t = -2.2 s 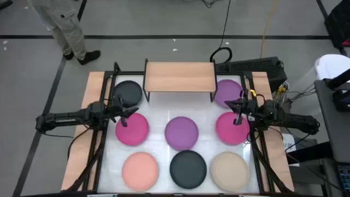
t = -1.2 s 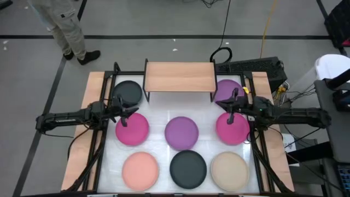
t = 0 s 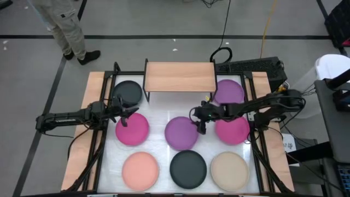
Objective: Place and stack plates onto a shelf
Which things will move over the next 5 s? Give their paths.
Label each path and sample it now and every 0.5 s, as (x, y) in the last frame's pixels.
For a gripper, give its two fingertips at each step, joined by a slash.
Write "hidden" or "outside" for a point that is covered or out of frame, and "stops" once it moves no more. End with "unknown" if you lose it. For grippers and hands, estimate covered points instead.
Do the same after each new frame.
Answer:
purple plate: (182, 133) (182, 130) (183, 128) (188, 96) (195, 76) stops
robot's left gripper: (138, 104)/(139, 109) (138, 104)/(139, 109) (138, 104)/(139, 109) (138, 104)/(139, 109) (138, 104)/(139, 109) (138, 104)/(139, 109) (138, 104)/(139, 109) (138, 104)/(139, 109) (138, 104)/(139, 108) (135, 98)/(135, 102) (134, 96)/(136, 100)
robot's right gripper: (191, 122)/(192, 115) (191, 122)/(193, 117) (189, 116)/(189, 116) (197, 77)/(197, 77) (206, 62)/(206, 62) (205, 66)/(205, 66) (205, 66)/(207, 64) (210, 64)/(212, 61) (211, 90)/(211, 87) (208, 115)/(207, 111) (208, 116)/(207, 112)

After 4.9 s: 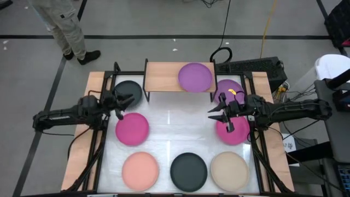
black plate: (127, 94) (127, 94) (127, 94) (127, 94) (127, 94) (126, 92) (125, 77) (157, 64) (185, 68) (194, 73) (195, 76)
robot's left gripper: (134, 95)/(135, 99) (135, 105)/(137, 109) (134, 107)/(137, 110) (132, 104)/(135, 107) (131, 104)/(134, 107) (132, 104)/(132, 104) (129, 87)/(130, 87) (162, 78)/(162, 78) (186, 83)/(186, 83) (192, 85)/(192, 87) (190, 81)/(191, 89)
robot's right gripper: (208, 116)/(207, 112) (208, 116)/(207, 112) (208, 116)/(207, 112) (208, 116)/(207, 112) (208, 117)/(207, 113) (208, 117)/(207, 113) (208, 117)/(207, 113) (207, 106)/(207, 103) (209, 112)/(208, 108) (217, 117)/(216, 113) (218, 117)/(217, 113)

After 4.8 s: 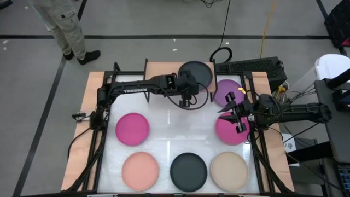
robot's left gripper: (192, 84)/(192, 91) (182, 78)/(185, 87) (166, 91)/(169, 99) (160, 98)/(163, 105) (160, 99)/(163, 106) (159, 92)/(163, 99) stops
robot's right gripper: (218, 117)/(217, 112) (216, 116)/(214, 112) (214, 113)/(213, 110) (211, 111)/(211, 107) (213, 104)/(214, 100) (218, 107)/(220, 104) (226, 104)/(228, 101) (228, 110)/(230, 107) (229, 109)/(232, 105) (219, 104)/(223, 99) (219, 106)/(222, 102)

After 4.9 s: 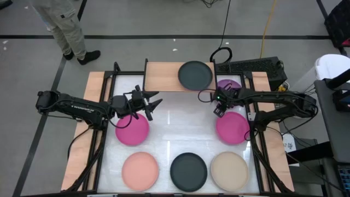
purple plate: (229, 93) (229, 93) (226, 82) (224, 71) (219, 63) (208, 68) (197, 73) stops
robot's left gripper: (159, 92)/(163, 99) (159, 92)/(163, 99) (159, 92)/(163, 99) (159, 93)/(163, 99) (159, 93)/(163, 99) (160, 94)/(163, 100) (160, 96)/(163, 103) (161, 101)/(163, 108) (158, 107)/(161, 112) (149, 118)/(152, 122) (144, 131)/(147, 135)
robot's right gripper: (219, 106)/(222, 102) (222, 107)/(226, 103) (224, 104)/(224, 104) (227, 92)/(227, 92) (213, 75)/(213, 75) (196, 88)/(196, 88) (197, 88)/(197, 85) (197, 85)/(199, 79) (203, 100)/(204, 94) (210, 105)/(211, 99) (211, 105)/(211, 99)

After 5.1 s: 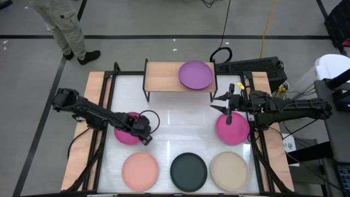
magenta plate: (131, 128) (126, 124) (151, 108) (175, 86) (192, 71) (197, 73) stops
robot's left gripper: (143, 132)/(147, 135) (137, 132)/(139, 133) (155, 137)/(155, 137) (171, 103)/(171, 103) (185, 88)/(185, 88) (190, 84)/(190, 86) (191, 78)/(191, 85) (178, 66)/(181, 76) (168, 86)/(171, 96) (159, 98)/(162, 106) (158, 100)/(161, 108)
robot's right gripper: (211, 105)/(211, 99) (211, 105)/(211, 99) (211, 103)/(212, 97) (217, 101)/(217, 95) (218, 99)/(219, 93) (218, 100)/(219, 94) (218, 100)/(219, 93) (218, 100)/(219, 94) (217, 102)/(217, 96) (213, 102)/(214, 97) (213, 110)/(214, 105)

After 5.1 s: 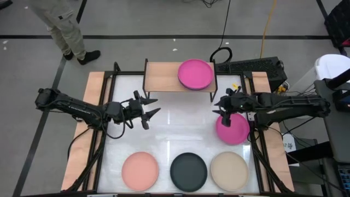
magenta plate: (232, 128) (232, 128) (232, 128) (232, 128) (232, 128) (232, 128) (233, 128) (232, 126) (229, 123) (225, 120) (207, 120)
robot's right gripper: (213, 111)/(214, 105) (214, 117)/(215, 112) (214, 120)/(216, 116) (218, 124)/(220, 120) (217, 126)/(218, 122) (217, 135)/(218, 130) (219, 138)/(220, 135) (221, 138)/(222, 134) (221, 136)/(222, 133) (221, 134)/(221, 134) (211, 134)/(211, 134)

